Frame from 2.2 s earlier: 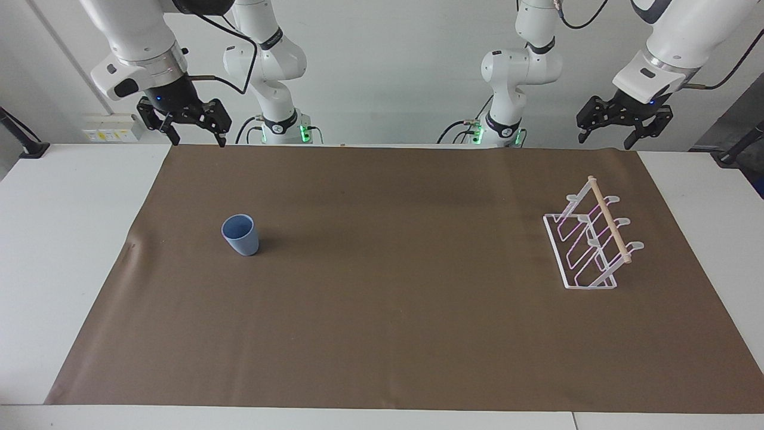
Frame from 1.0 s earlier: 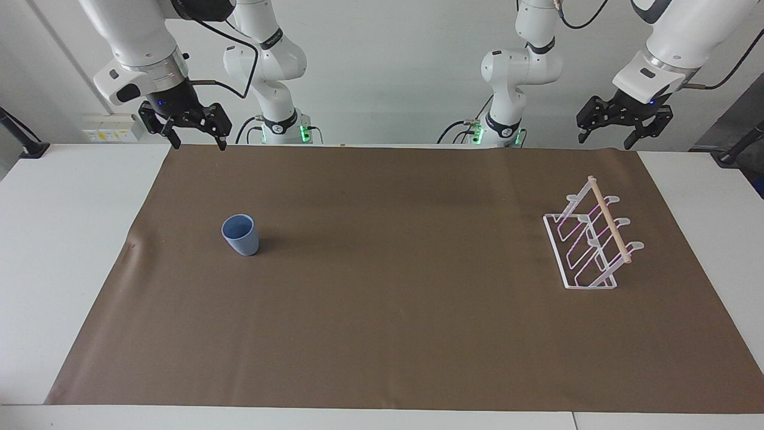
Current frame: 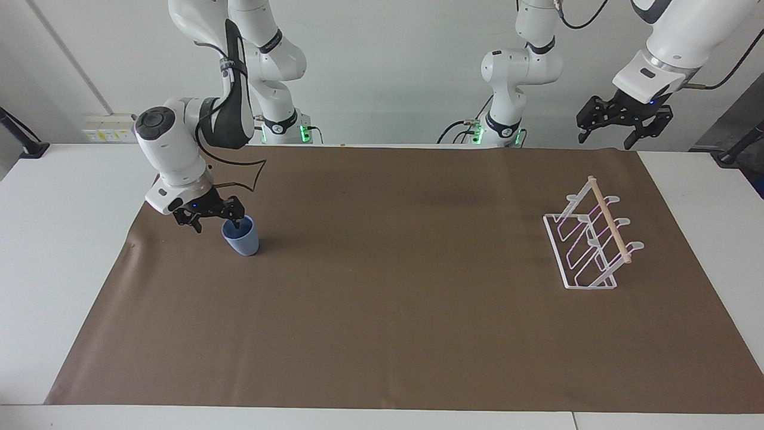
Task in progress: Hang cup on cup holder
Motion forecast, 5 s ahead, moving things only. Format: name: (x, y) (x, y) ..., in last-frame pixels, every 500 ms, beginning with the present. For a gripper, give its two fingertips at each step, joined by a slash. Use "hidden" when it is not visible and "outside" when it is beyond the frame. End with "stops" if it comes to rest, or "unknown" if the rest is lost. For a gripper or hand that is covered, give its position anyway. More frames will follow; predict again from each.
blue plastic cup: (241, 235) (241, 235) (241, 236) (251, 222) (284, 194) (323, 169) (358, 151) (390, 150) (410, 152) stops
robot's left gripper: (584, 139)/(627, 144) (584, 139)/(627, 144) (584, 139)/(627, 144) (584, 139)/(627, 144) (584, 139)/(627, 144) (578, 138)/(621, 144) (525, 148)/(562, 145) (471, 138)/(491, 127) (444, 136)/(446, 119) (426, 140)/(422, 120) (407, 160)/(406, 137)
robot's right gripper: (202, 230)/(237, 226) (208, 235)/(236, 231) (225, 235)/(227, 235) (225, 217)/(227, 217) (265, 200)/(266, 200) (306, 173)/(307, 171) (336, 161)/(336, 160) (390, 161)/(390, 160) (394, 163)/(394, 162) stops

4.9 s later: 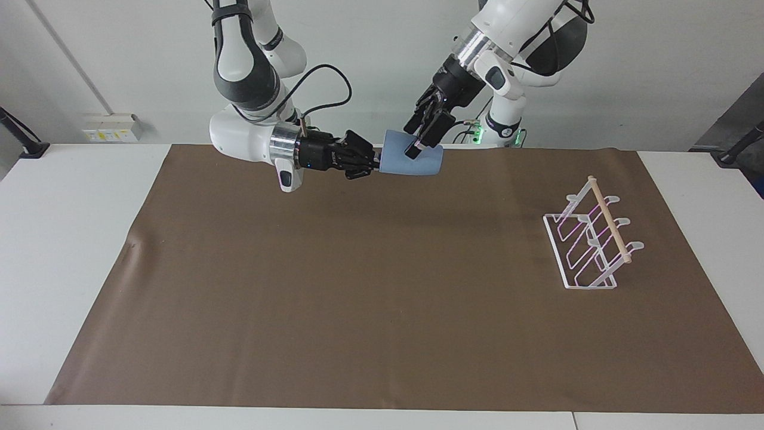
blue plastic cup: (411, 154) (414, 155) (412, 153) (414, 152) (425, 160) (460, 185) (508, 199) (566, 210) (602, 226) (615, 233) (613, 237)
robot's left gripper: (407, 158)/(405, 135) (413, 163)/(411, 140) (414, 165)/(413, 146) (415, 163)/(413, 145) (426, 170)/(423, 152) (462, 194)/(460, 178) (533, 209)/(529, 193) (588, 220)/(583, 203) (609, 236)/(607, 217) (616, 243)/(616, 223) (616, 247)/(616, 228)
robot's right gripper: (396, 166)/(396, 164) (397, 164)/(397, 163) (396, 164)/(396, 163) (393, 163)/(394, 159) (376, 175)/(377, 150) (325, 200)/(346, 181) (253, 217)/(288, 209) (193, 192)/(231, 193) (164, 160)/(205, 164) stops

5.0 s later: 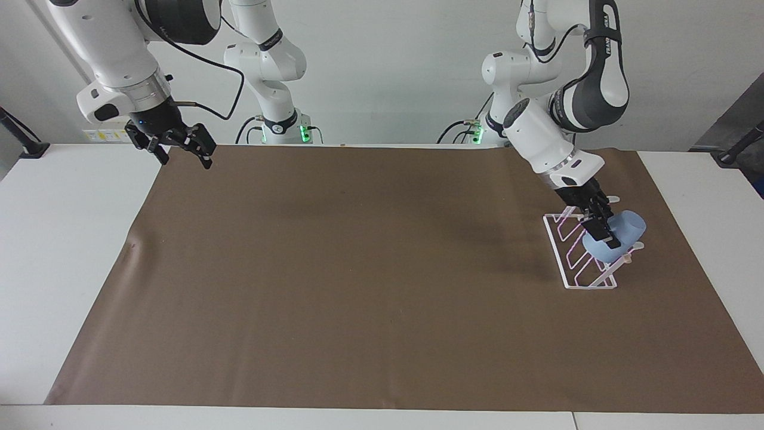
blue plastic cup: (614, 237) (609, 239) (599, 244) (583, 256) (575, 254) stops
robot's left gripper: (616, 247)/(616, 228) (612, 248)/(611, 229) (610, 249)/(610, 230) (612, 250)/(611, 229) (612, 250)/(611, 228) (616, 240)/(611, 218) (612, 222)/(615, 198) (621, 204)/(636, 180) (617, 199)/(647, 180) (614, 169)/(656, 162) (608, 150)/(651, 148)

